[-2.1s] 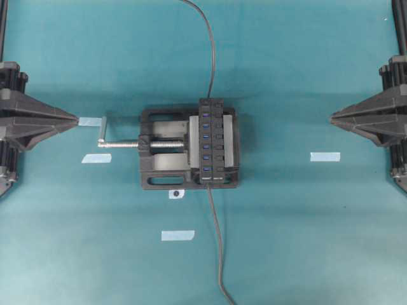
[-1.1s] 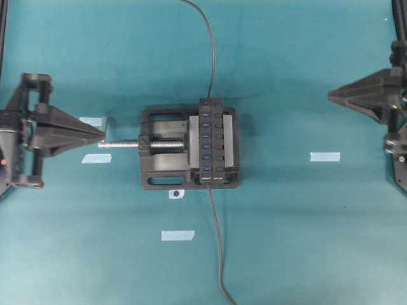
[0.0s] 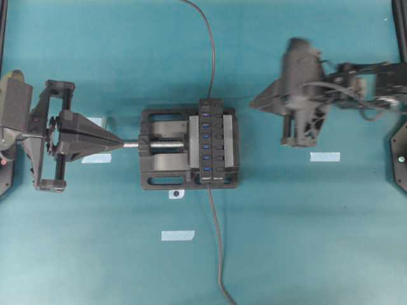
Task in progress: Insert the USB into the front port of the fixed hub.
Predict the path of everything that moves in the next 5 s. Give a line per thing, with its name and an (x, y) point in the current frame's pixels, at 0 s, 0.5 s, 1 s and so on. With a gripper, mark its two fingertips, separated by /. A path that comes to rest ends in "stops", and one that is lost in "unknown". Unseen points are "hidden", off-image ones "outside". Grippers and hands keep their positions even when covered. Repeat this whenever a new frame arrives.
black USB plug with cable: (206, 102) (206, 102) (206, 102) (206, 102) (206, 102) (206, 102) (206, 102) (206, 102) (206, 102) (206, 101) (206, 115)
robot's right gripper: (251, 102)/(251, 102) (230, 101)/(230, 101) (219, 97)/(219, 97) (216, 111)/(217, 85) (207, 113)/(209, 81) (204, 111)/(206, 82) (204, 112)/(205, 89) (202, 107)/(203, 94) (202, 102)/(202, 98) (201, 101)/(201, 97) (202, 122)/(202, 118)

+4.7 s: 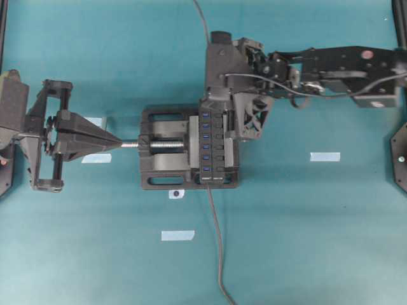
black USB plug with cable: (205, 101) (206, 124) (208, 147) (207, 160) (206, 165) stops
robot's right gripper: (202, 101)/(203, 97) (205, 134)/(205, 130) (205, 149)/(205, 145) (203, 161)/(203, 158) (202, 164)/(202, 160) (202, 163)/(201, 159) (202, 164)/(202, 160) (202, 164)/(201, 161) (203, 165)/(203, 161) (205, 165)/(205, 161) (206, 165)/(206, 162)

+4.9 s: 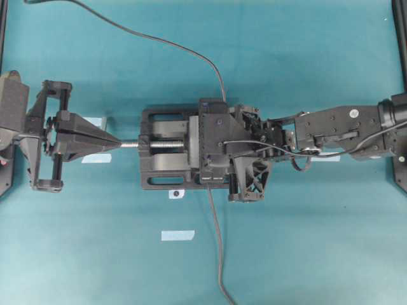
robot's right gripper: (206, 165)/(206, 161) (209, 165)/(209, 162) (203, 166)/(203, 162) (203, 166)/(203, 163) (203, 167)/(203, 163) (206, 168)/(206, 164) (207, 169)/(207, 165) (206, 169)/(206, 165) (207, 182)/(206, 151) (205, 178)/(205, 148) (206, 176)/(205, 145)

